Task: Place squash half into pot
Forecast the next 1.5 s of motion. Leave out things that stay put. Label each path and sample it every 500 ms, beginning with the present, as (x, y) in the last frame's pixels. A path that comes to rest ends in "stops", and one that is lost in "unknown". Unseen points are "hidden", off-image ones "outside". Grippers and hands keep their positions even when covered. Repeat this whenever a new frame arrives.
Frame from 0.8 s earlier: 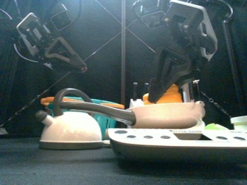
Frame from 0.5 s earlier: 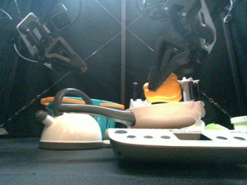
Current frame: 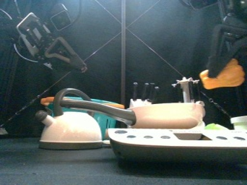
orange squash half: (225, 76) (243, 101) hidden hidden

